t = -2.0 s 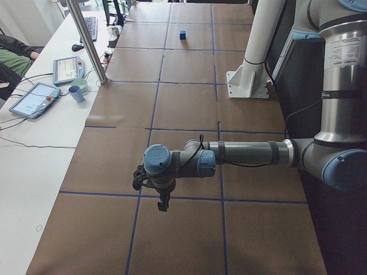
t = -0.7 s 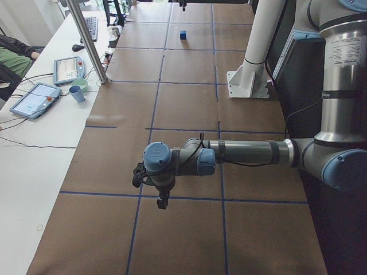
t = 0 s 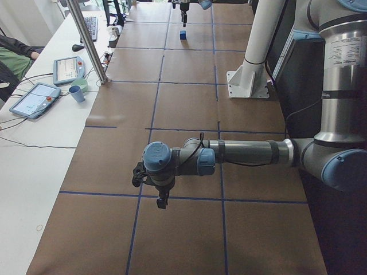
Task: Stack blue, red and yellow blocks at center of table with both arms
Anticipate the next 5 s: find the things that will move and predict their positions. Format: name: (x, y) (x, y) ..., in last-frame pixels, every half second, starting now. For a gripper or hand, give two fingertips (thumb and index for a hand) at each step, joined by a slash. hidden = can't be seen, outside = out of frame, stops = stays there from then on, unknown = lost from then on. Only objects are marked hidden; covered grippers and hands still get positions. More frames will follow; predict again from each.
blue block: (183, 35) (183, 35) (183, 35) (182, 36) (180, 40) (177, 43) (177, 54) (178, 68) (178, 82) stops
robot's right gripper: (185, 29)/(184, 24) (187, 34)/(185, 29) (186, 37)/(184, 31) (185, 38)/(183, 33) (184, 38)/(183, 35) (180, 43)/(179, 40) (179, 63)/(179, 59) (182, 84)/(182, 79) stops

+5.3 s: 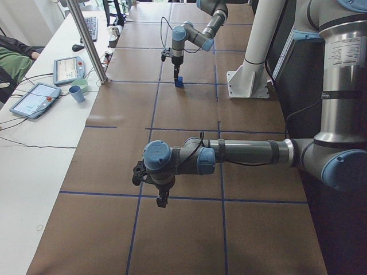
red block: hidden (183, 160) (183, 160) (183, 160) (183, 160) (183, 160) (184, 161) (184, 157) (184, 146) (184, 135) (185, 106)
green-handled tool: hidden hidden hidden hidden hidden hidden hidden hidden hidden (8, 43) (31, 36)
hand on the left: outside outside outside outside outside outside outside outside outside (13, 48)/(18, 49) (31, 40)/(36, 42)
robot's left gripper: (166, 202)/(171, 181) (159, 193)/(165, 173) (146, 178)/(155, 160) (159, 162)/(170, 148) (167, 161)/(180, 149) (175, 163)/(188, 153) (179, 165)/(191, 155) (178, 164)/(188, 156) (177, 160)/(184, 155) (179, 144)/(184, 137) (182, 109)/(184, 102)
robot's right gripper: (178, 83)/(179, 76) (167, 66)/(168, 59) (162, 39)/(160, 33) (170, 16)/(167, 11) (186, 4)/outside (189, 3)/outside stops

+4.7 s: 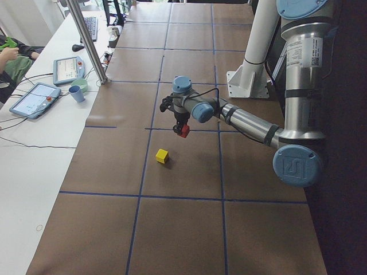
red block: (183, 131) (186, 93) (182, 77) (180, 72) (179, 73) stops
green-handled tool: (8, 43) (42, 33) (47, 37) (50, 39) (52, 40) (53, 41) stops
hand on the left: (13, 48)/(18, 49) (40, 36)/(44, 38) (43, 38)/(47, 41) (46, 39)/(49, 42) (48, 39)/(51, 43) outside outside outside (35, 54)/(39, 55) (26, 45)/(26, 44) (15, 35)/(11, 32)
robot's left gripper: (180, 134)/(185, 126) (184, 98)/(186, 91) (181, 77)/(181, 72) (178, 74)/(178, 69) (180, 76)/(180, 71) (180, 77)/(180, 72) (178, 77)/(179, 72) (178, 77)/(178, 72) (179, 78)/(179, 73) (179, 78)/(179, 72) (176, 75)/(176, 66)

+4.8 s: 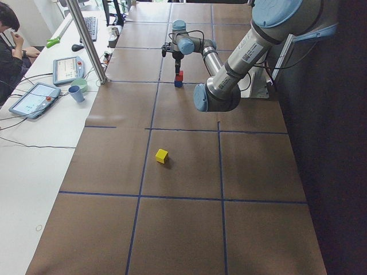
yellow block: (162, 156) (162, 156) (162, 156) (162, 156) (162, 156) (162, 156) (162, 156) (162, 134) (163, 112) (167, 93) (173, 77)
hand on the left: (16, 36)/(12, 32) (14, 34)/(10, 31) (12, 33)/(8, 30) (11, 32)/(7, 30) stops
robot's left gripper: (178, 76)/(178, 68) (170, 81)/(172, 71) (158, 107)/(164, 97) (152, 141)/(161, 129) (153, 158)/(160, 144) (156, 158)/(163, 145) (161, 161)/(167, 148) (162, 157)/(166, 148) (160, 125)/(162, 117) (172, 86)/(173, 80) (177, 69)/(176, 63)

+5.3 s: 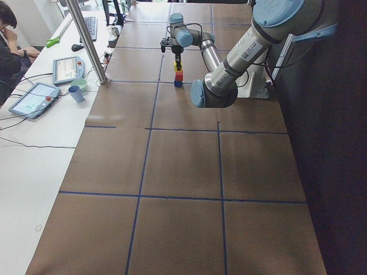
robot's left gripper: (179, 70)/(179, 65) (180, 74)/(180, 69) (180, 73)/(180, 68) (180, 74)/(180, 68) (180, 74)/(180, 66) (178, 70)/(178, 61) (166, 87)/(170, 77) (146, 125)/(155, 113) (150, 179)/(159, 161) (166, 204)/(173, 183) (172, 211)/(178, 190)

